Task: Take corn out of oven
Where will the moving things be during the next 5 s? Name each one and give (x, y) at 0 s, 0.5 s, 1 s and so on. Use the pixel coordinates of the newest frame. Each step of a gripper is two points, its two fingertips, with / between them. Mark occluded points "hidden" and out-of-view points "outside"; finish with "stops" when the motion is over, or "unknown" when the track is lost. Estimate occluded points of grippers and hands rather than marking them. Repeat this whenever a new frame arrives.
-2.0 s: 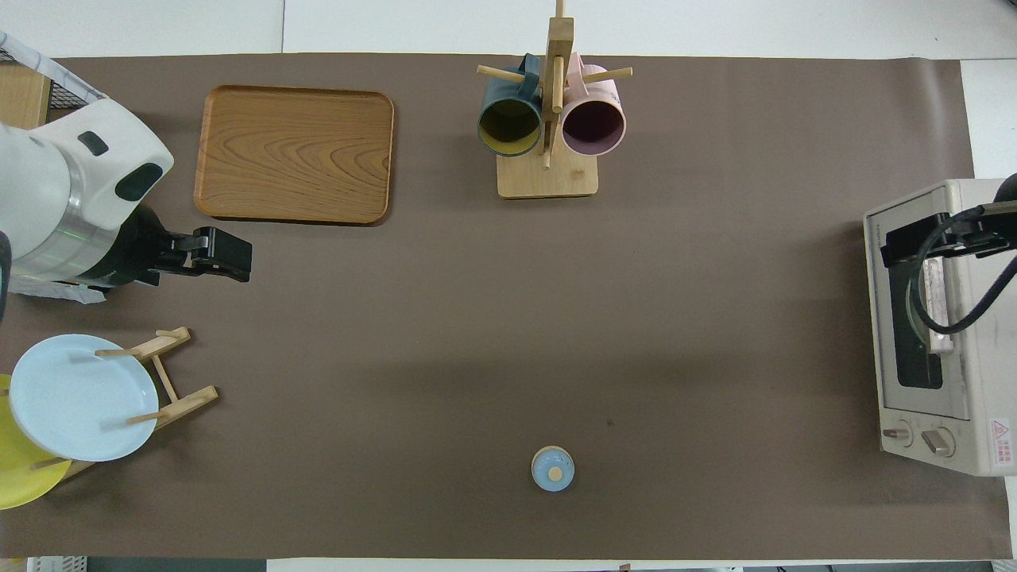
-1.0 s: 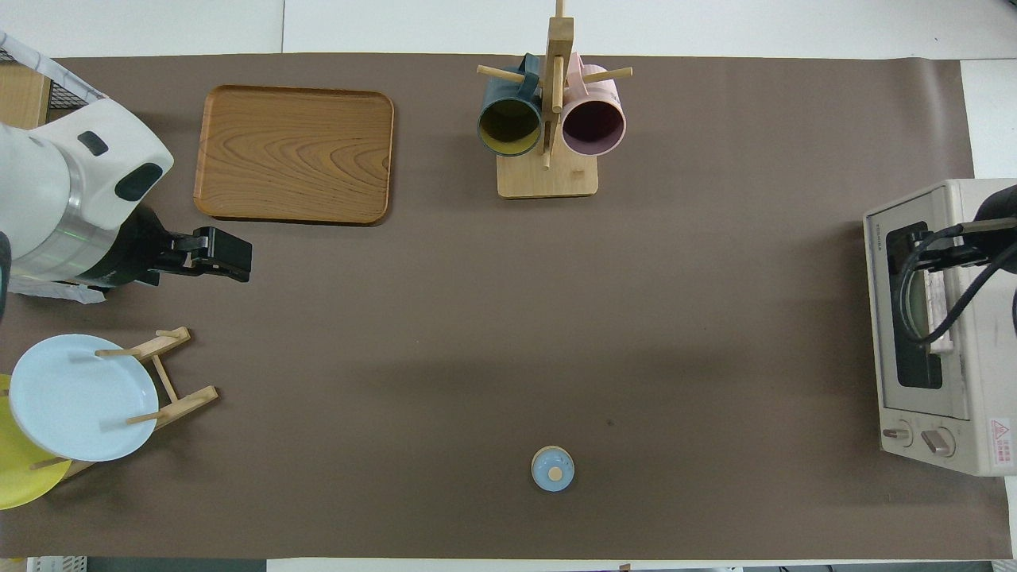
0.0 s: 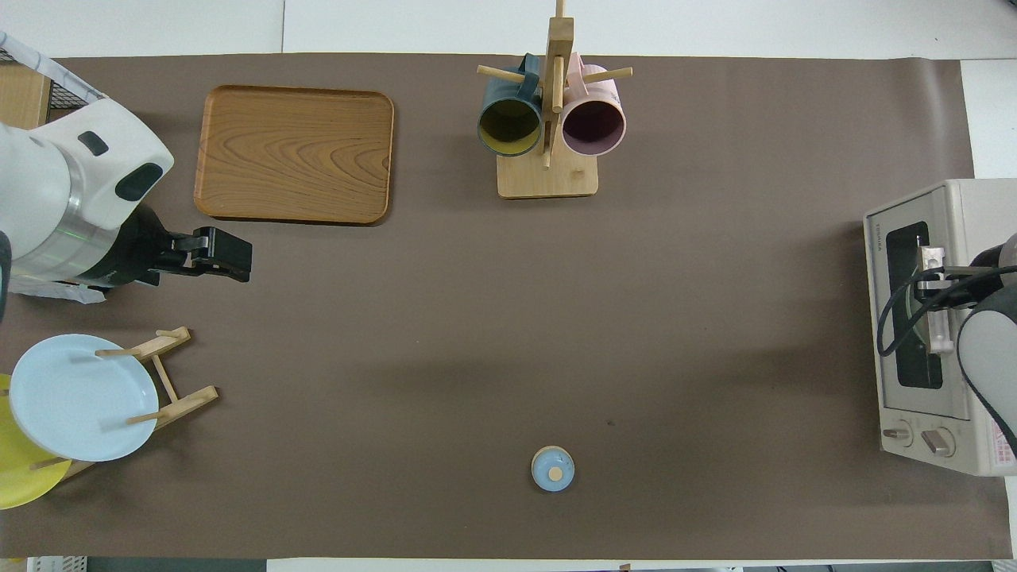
toaster oven door: (917, 302) (917, 302) (916, 302) (906, 303) (855, 308) (830, 310) stops
robot's right gripper: (932, 303)/(931, 303) (930, 306)/(929, 306) (943, 306)/(943, 306) (923, 306)/(922, 306) (809, 297)/(809, 297) (771, 298)/(771, 298) (762, 298)/(761, 298) (738, 293)/(731, 294) (843, 286)/(814, 286) (861, 293)/(835, 295) (853, 296)/(829, 297)

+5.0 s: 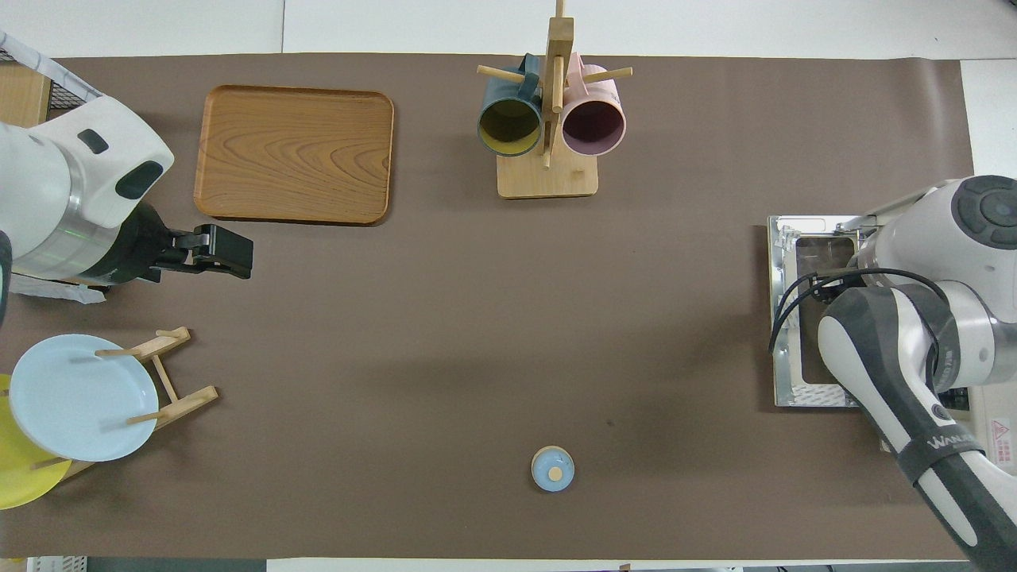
pale green plate: hidden hidden hidden (659, 292) (586, 299) (548, 314) stops
yellow corn cob: hidden hidden hidden (663, 291) (595, 299) (558, 313) hidden (532, 319) stops
robot's left gripper: (241, 265)/(157, 270) (241, 264)/(157, 269) (241, 263)/(157, 268) (239, 262)/(155, 268) (239, 267)/(155, 270) (231, 270)/(147, 269) (226, 271)/(144, 267) (256, 268)/(178, 263) (360, 256)/(289, 254) (492, 270)/(428, 271) (549, 294)/(490, 295)
robot's right gripper: (853, 296)/(829, 298) (844, 304)/(842, 304) (788, 294)/(787, 294) (630, 302)/(628, 302) (513, 301)/(512, 301) (495, 311)/(493, 311) (507, 301)/(473, 297) (640, 283)/(633, 282) (750, 293)/(750, 293) (746, 306)/(746, 306) (759, 310)/(759, 310)

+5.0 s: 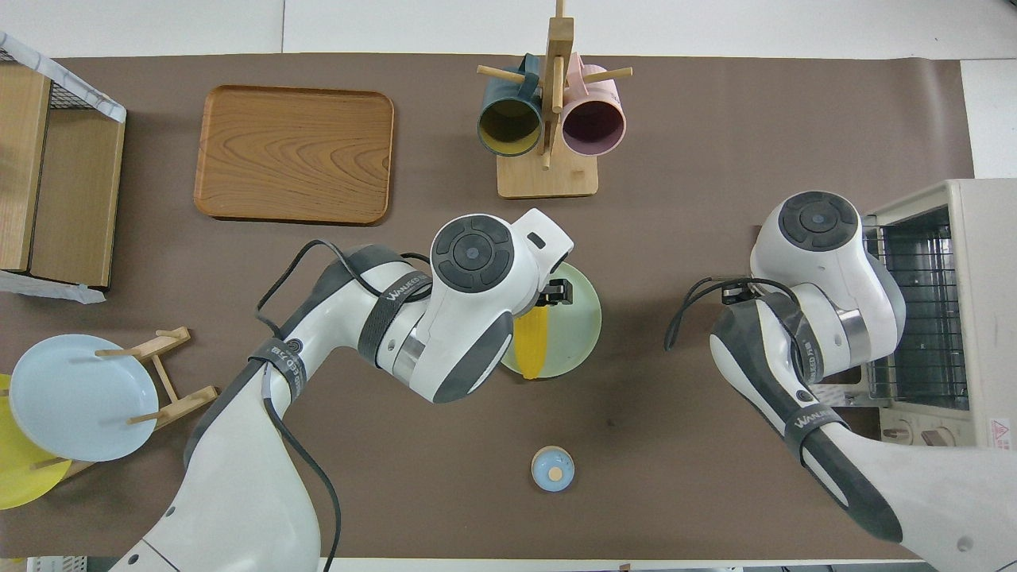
toaster oven door: (823, 310) (828, 310) (878, 305) (895, 304) (895, 304) (895, 304) (895, 304) (917, 302) stops
yellow corn cob: (532, 319) (532, 319) (532, 319) (532, 315) (482, 273) (360, 181) (289, 125) (285, 109) (296, 120) stops
robot's left gripper: (550, 294)/(491, 296) (552, 296)/(495, 300) (556, 307)/(501, 312) (543, 307)/(512, 309) (516, 263)/(484, 270) (372, 166)/(337, 174) (302, 112)/(269, 120) (298, 96)/(267, 103) (311, 111)/(281, 116) (316, 110)/(265, 118) (270, 100)/(207, 111)
robot's right gripper: (760, 310)/(760, 310) (777, 308)/(776, 308) (869, 297)/(868, 297) (919, 313)/(919, 313) (897, 302)/(896, 302) (861, 302)/(860, 302) (869, 313)/(868, 313) (896, 317)/(895, 317) (930, 307)/(926, 307) (969, 270)/(899, 274) (986, 265)/(897, 271)

